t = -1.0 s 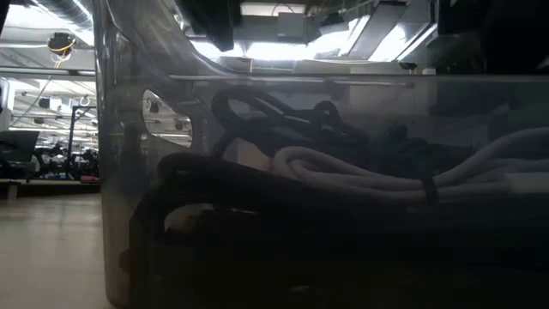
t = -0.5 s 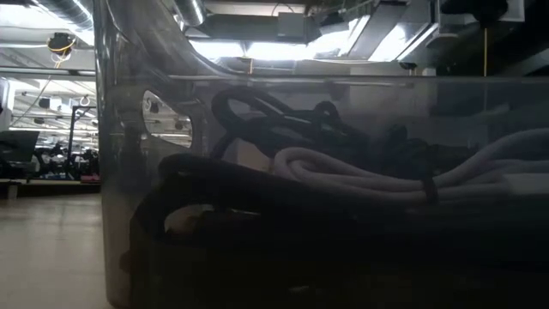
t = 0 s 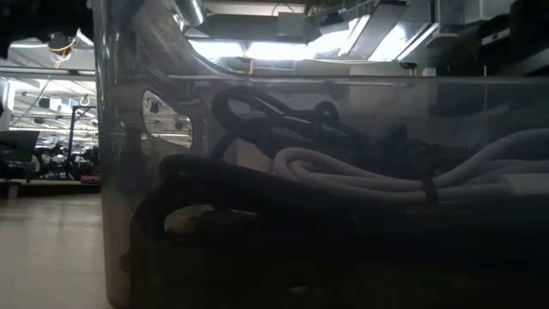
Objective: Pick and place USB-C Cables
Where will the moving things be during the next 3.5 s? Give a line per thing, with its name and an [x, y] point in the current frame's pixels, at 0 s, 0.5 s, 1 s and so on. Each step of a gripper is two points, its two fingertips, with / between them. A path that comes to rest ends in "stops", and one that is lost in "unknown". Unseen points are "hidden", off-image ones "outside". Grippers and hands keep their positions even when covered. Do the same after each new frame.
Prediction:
left gripper: [69, 41]/[96, 38] [96, 88]/[122, 81] [120, 139]/[139, 133] [127, 164]/[142, 161] stops
right gripper: outside outside [502, 124]/[535, 124] [498, 129]/[532, 129] [500, 130]/[533, 130] [504, 130]/[537, 130] [509, 130]/[541, 130] [512, 130]/[544, 130]

